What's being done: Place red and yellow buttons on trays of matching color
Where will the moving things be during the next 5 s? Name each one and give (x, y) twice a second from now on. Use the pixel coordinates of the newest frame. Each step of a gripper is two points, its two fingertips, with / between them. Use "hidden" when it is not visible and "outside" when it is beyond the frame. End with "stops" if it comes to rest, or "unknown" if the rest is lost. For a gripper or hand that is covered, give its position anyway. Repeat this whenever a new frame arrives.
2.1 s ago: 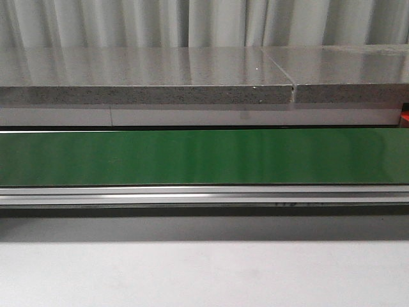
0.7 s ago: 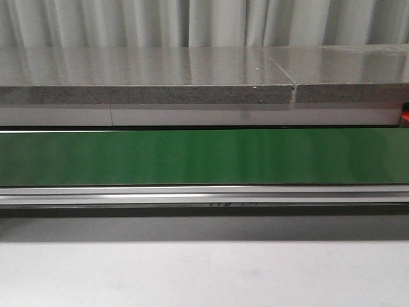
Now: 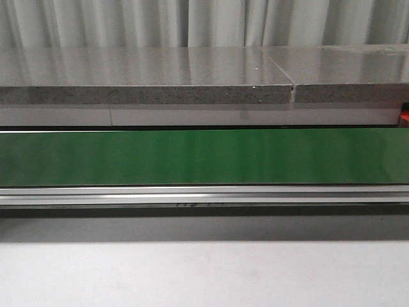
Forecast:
red push button: hidden hidden hidden hidden (2, 136) (8, 127) (25, 127) (43, 126) (64, 125) (85, 125) (105, 125)

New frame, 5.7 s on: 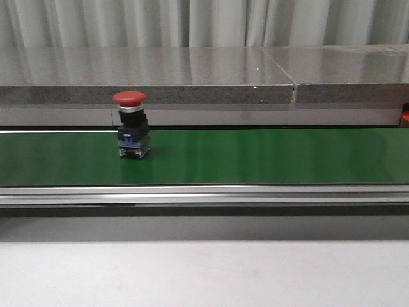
red push button: (132, 125) (151, 125) (171, 125) (192, 125) (210, 124) (231, 124) (252, 123) (273, 123) (296, 123) (323, 110) (351, 87)
yellow push button: hidden hidden hidden hidden (2, 147) (8, 136) (26, 135) (47, 134) (70, 134) (92, 134) (111, 134)
robot's right gripper: outside outside outside outside outside outside outside (373, 31)/outside (318, 57)/(360, 60) (312, 101)/(345, 99) (326, 92)/(350, 91)

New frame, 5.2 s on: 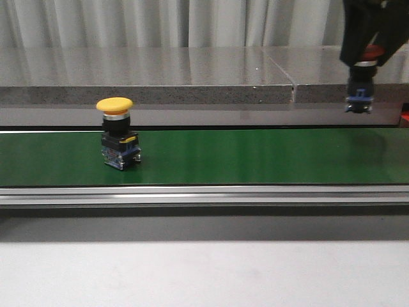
yellow push button: (119, 134) (139, 133) (160, 133) (181, 133) (203, 133) (224, 132) (248, 132) (268, 132) (289, 132) (312, 132) (327, 132)
robot's right gripper: (361, 63)/(386, 62) outside outside outside outside outside outside (395, 43)/outside (357, 59)/(400, 66) (326, 114)/(360, 112) (324, 121)/(344, 119)

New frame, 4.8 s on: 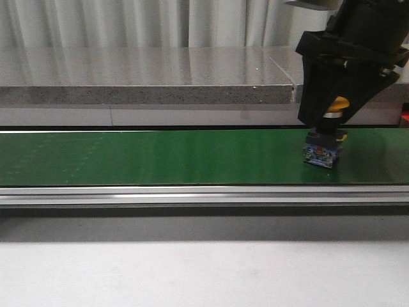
robot's right gripper: (321, 121)/(348, 119) (345, 81)/(369, 81) outside outside stops

